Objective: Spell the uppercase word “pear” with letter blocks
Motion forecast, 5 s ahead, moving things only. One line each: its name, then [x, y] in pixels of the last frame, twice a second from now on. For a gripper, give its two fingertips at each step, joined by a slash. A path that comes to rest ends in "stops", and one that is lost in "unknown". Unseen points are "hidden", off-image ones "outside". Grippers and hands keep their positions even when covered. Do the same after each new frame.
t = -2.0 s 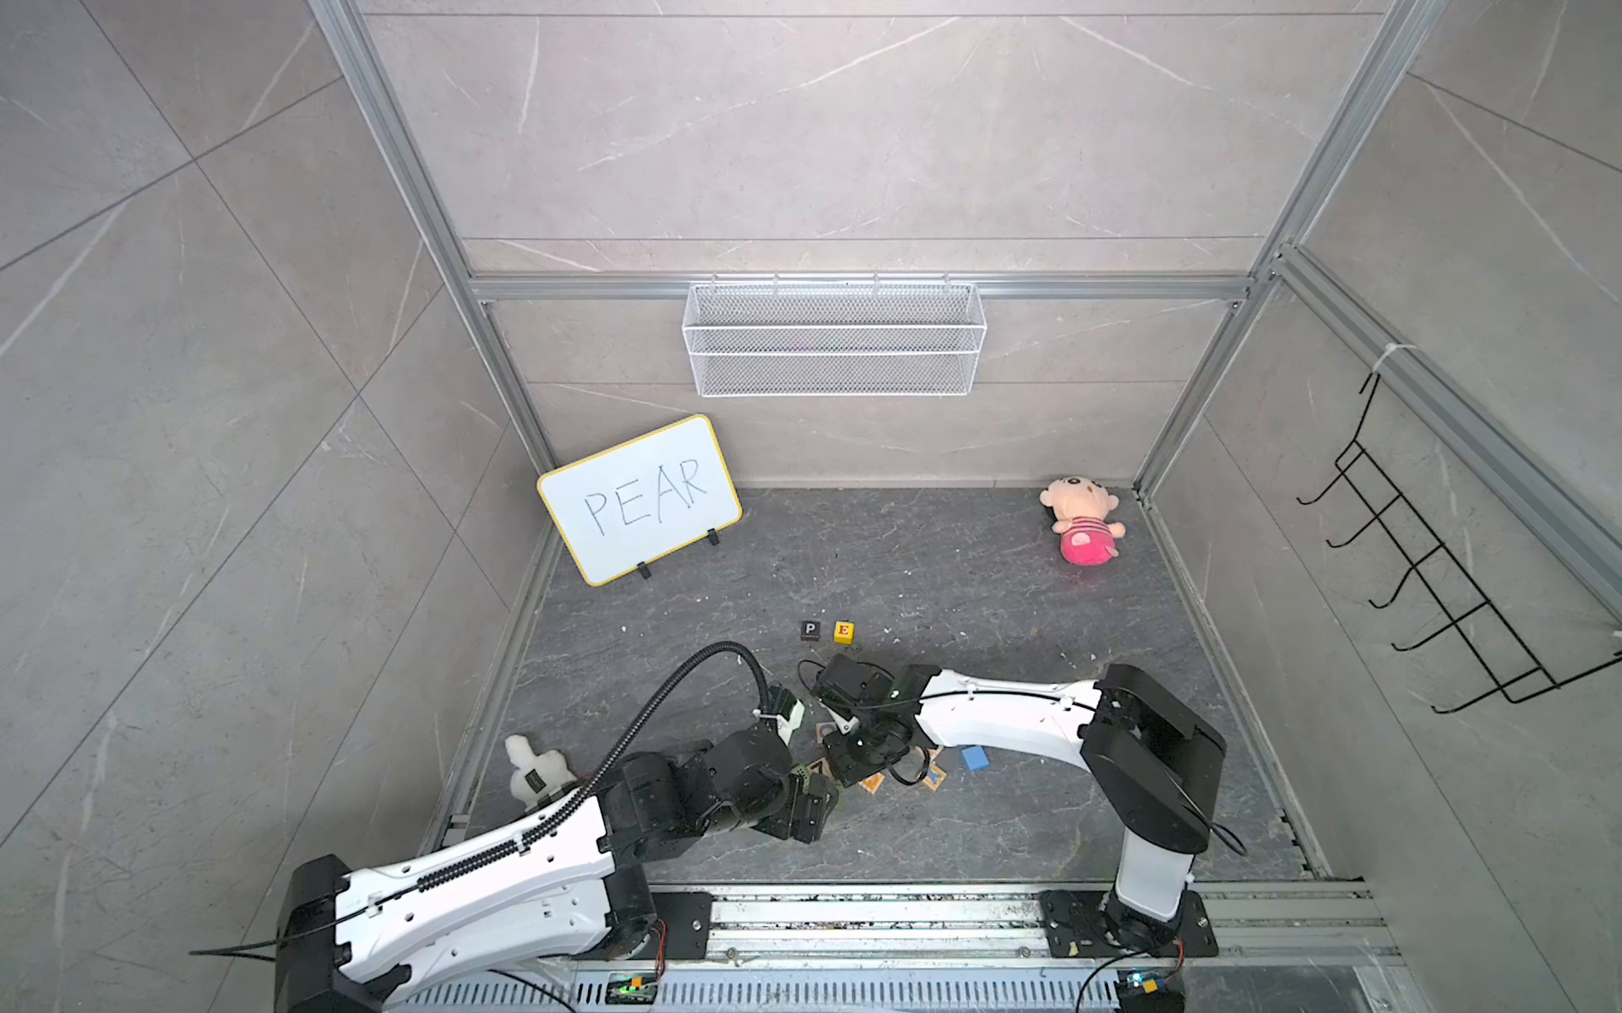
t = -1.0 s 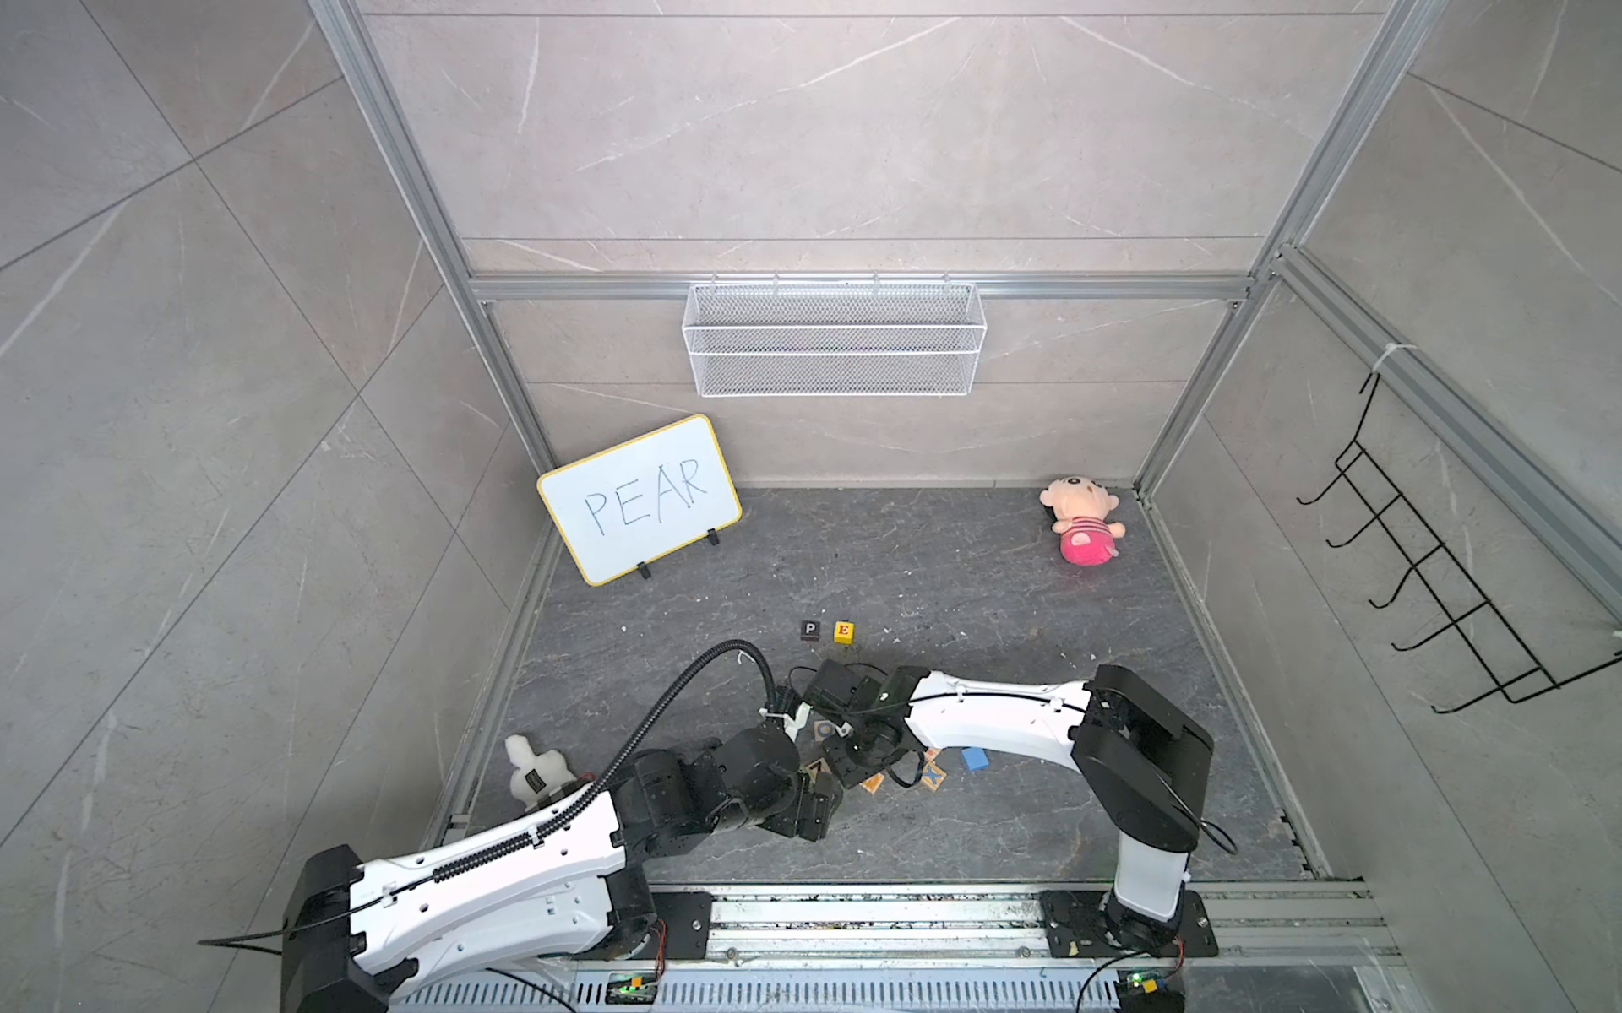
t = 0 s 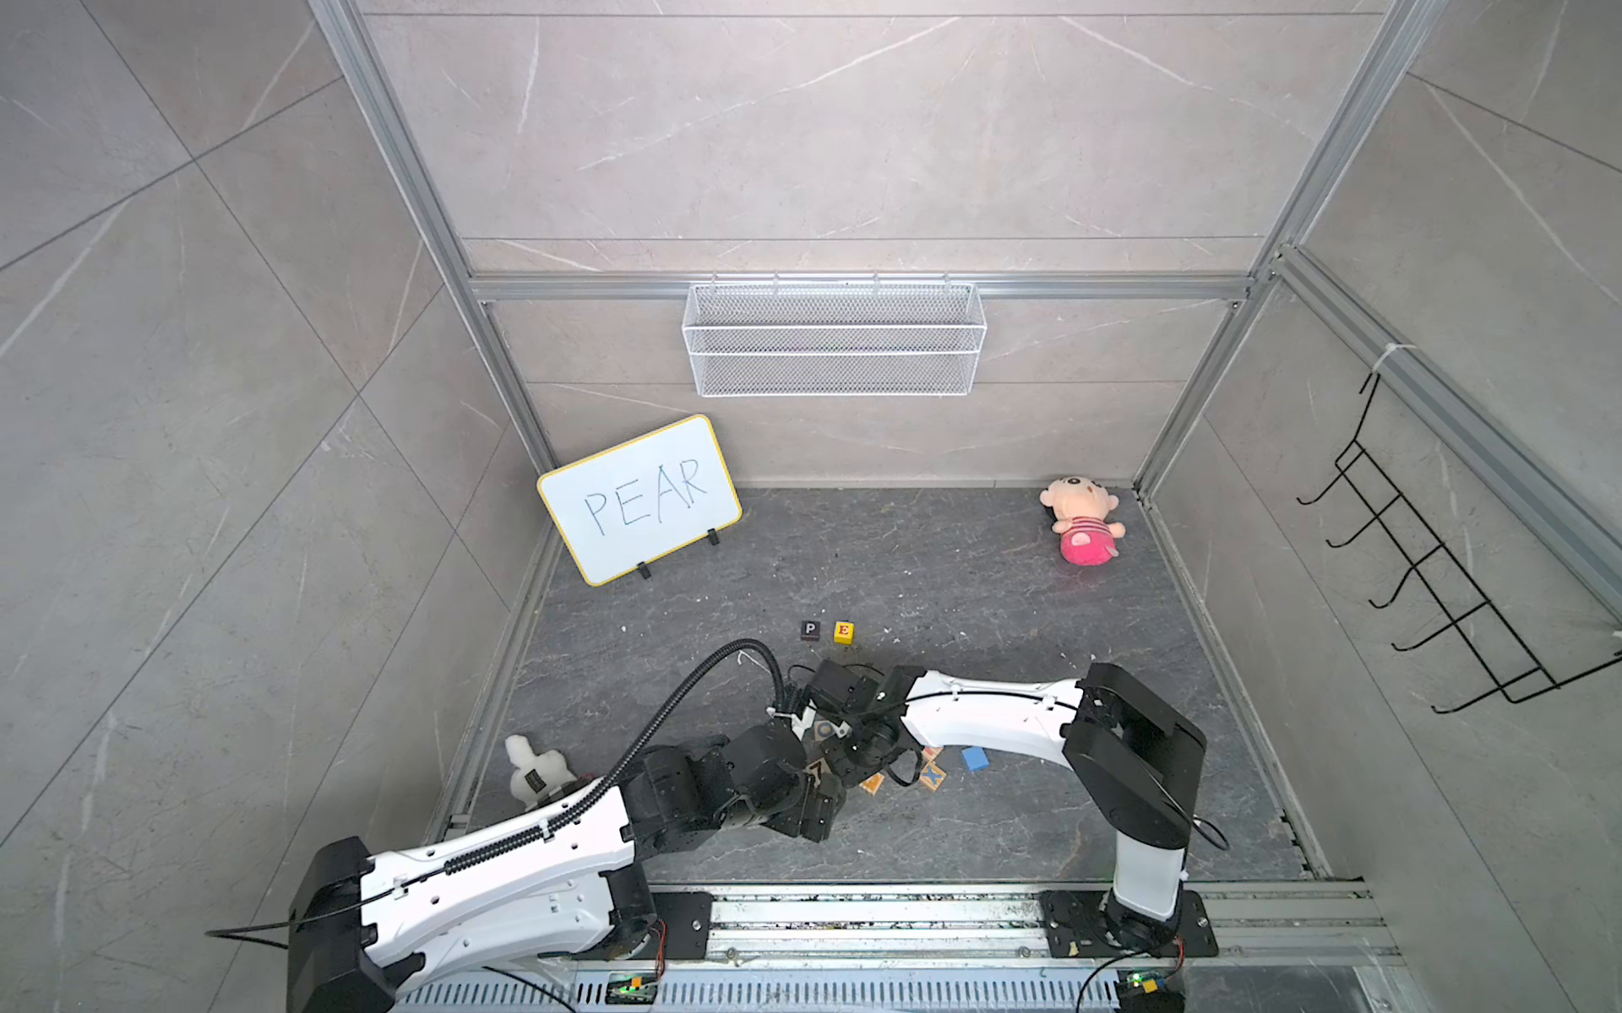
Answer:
robot's left gripper: [779, 774]/[842, 797] [782, 760]/[845, 783] [758, 716]/[824, 745] [754, 647]/[816, 673] [801, 624]/[853, 653] [808, 621]/[858, 652] [813, 624]/[862, 654] [814, 626]/[863, 656] [815, 629]/[863, 658] [810, 629]/[859, 658] [792, 662]/[843, 693]
robot's right gripper: [841, 772]/[859, 760] [834, 767]/[851, 756] [836, 719]/[854, 711] [848, 652]/[866, 649] [864, 631]/[882, 629] [868, 632]/[887, 631] [870, 633]/[888, 632] [871, 635]/[889, 634] [866, 640]/[894, 637] [863, 632]/[898, 630] [899, 687]/[927, 676]

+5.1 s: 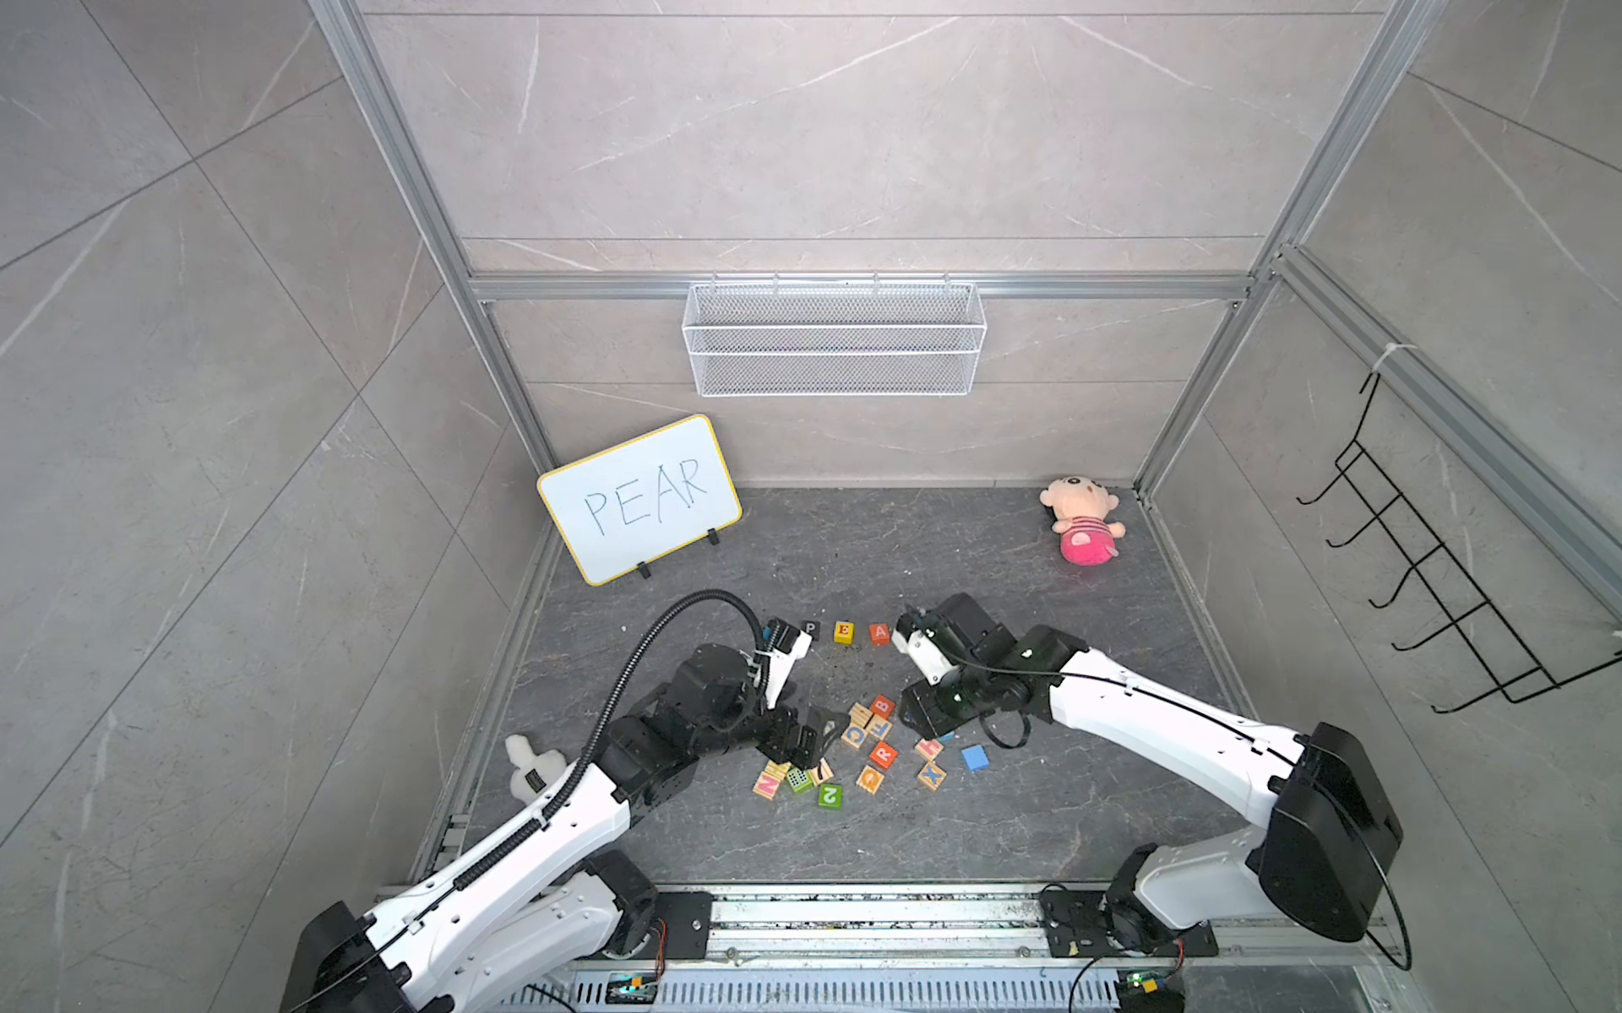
robot's left gripper: [798, 690]/[848, 723] [808, 765]/[859, 805] [803, 769]/[854, 807] [805, 766]/[856, 803] [803, 764]/[855, 802] [807, 734]/[857, 780] [799, 654]/[853, 694] [831, 603]/[882, 641] [850, 600]/[896, 636] stops
robot's right gripper: [902, 720]/[929, 706] [879, 767]/[903, 746] [878, 767]/[901, 746] [876, 764]/[900, 743] [880, 762]/[896, 747] [869, 742]/[884, 729] [872, 702]/[887, 694] [881, 660]/[897, 656] [905, 636]/[922, 634] [913, 638]/[931, 637] [914, 646]/[932, 646]

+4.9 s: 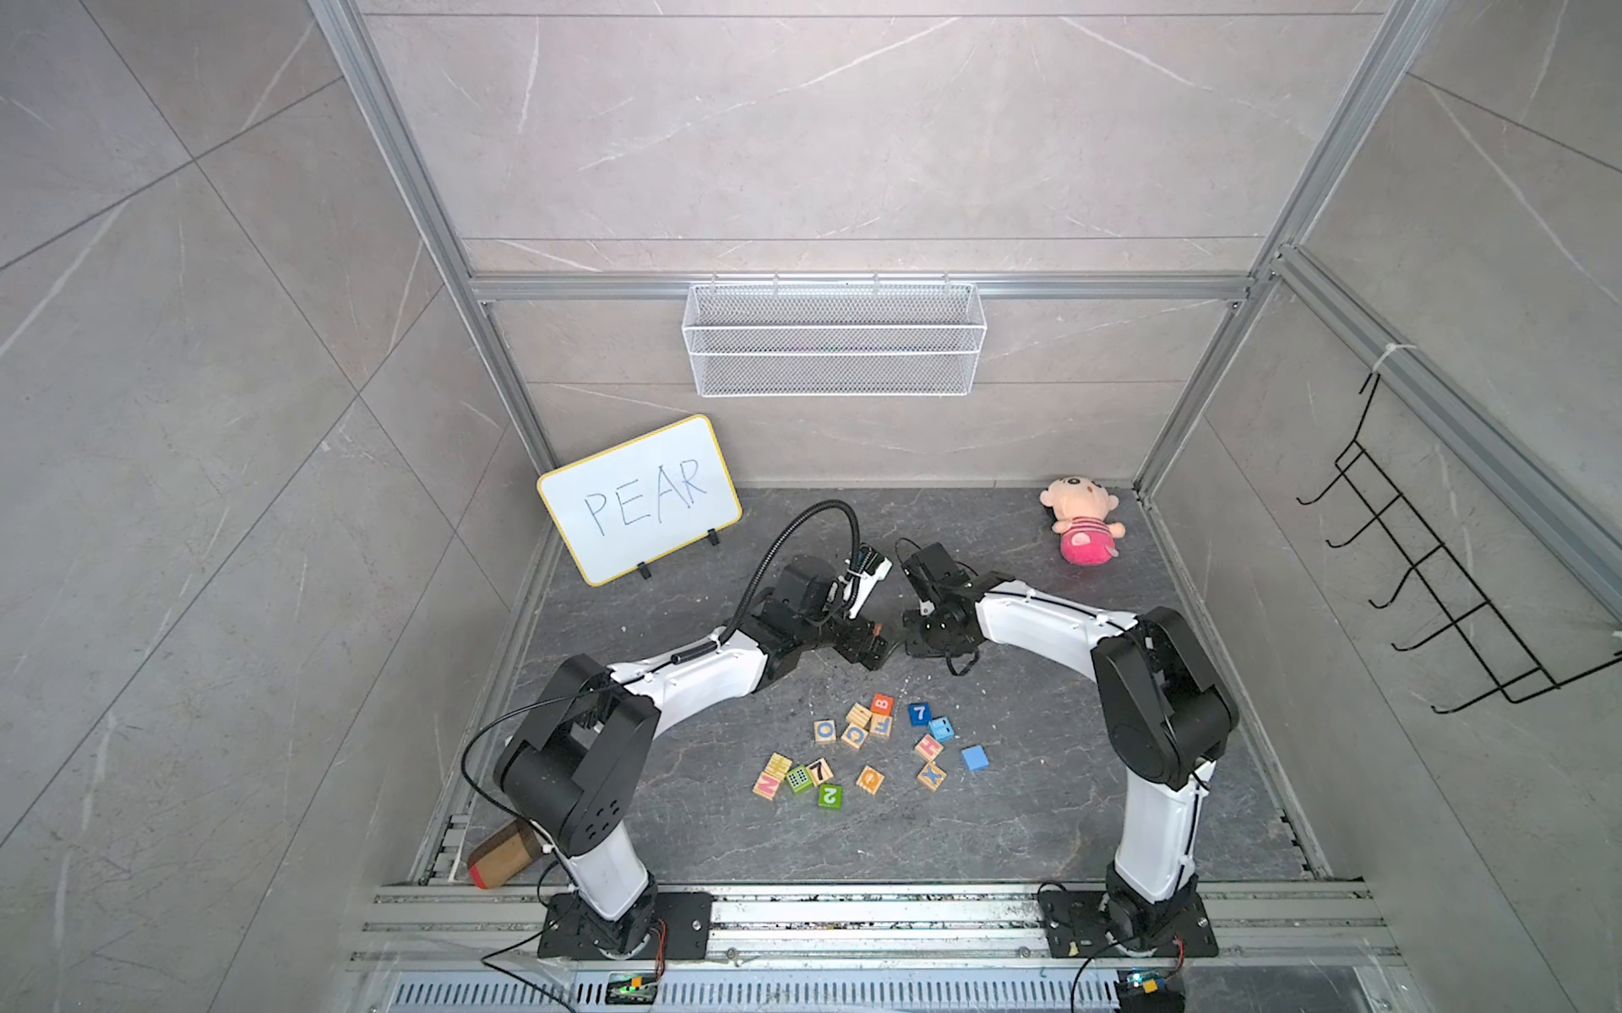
robot's left gripper: [863, 599]/[907, 634] [863, 600]/[907, 635] [861, 602]/[905, 637] [861, 599]/[905, 635] [856, 600]/[901, 636] [844, 586]/[893, 623] [744, 569]/[811, 595] [634, 667]/[705, 669] [605, 675]/[673, 670] [614, 656]/[679, 653] [620, 648]/[683, 646]
robot's right gripper: [914, 644]/[932, 644] [911, 641]/[929, 641] [908, 637]/[927, 637] [904, 636]/[928, 637] [899, 630]/[937, 631] [907, 598]/[961, 600] [948, 599]/[1012, 589] [1018, 653]/[1090, 648] [1011, 655]/[1079, 650] [1020, 625]/[1087, 625] [1023, 637]/[1088, 638]

